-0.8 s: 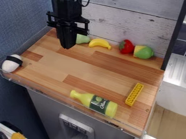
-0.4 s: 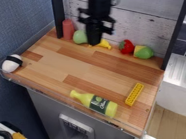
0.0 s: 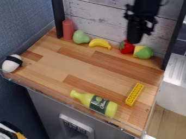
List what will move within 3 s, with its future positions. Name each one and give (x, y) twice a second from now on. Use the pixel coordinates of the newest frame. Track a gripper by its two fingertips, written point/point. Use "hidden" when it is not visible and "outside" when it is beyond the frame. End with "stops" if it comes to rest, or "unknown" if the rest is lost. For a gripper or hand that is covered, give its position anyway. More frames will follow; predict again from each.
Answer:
black robot gripper: (131, 43)/(135, 43) (140, 45)/(144, 46) (149, 47)/(153, 48) (141, 59)/(152, 67) (138, 66)/(147, 74) (140, 69)/(144, 71) (141, 69)/(144, 71)

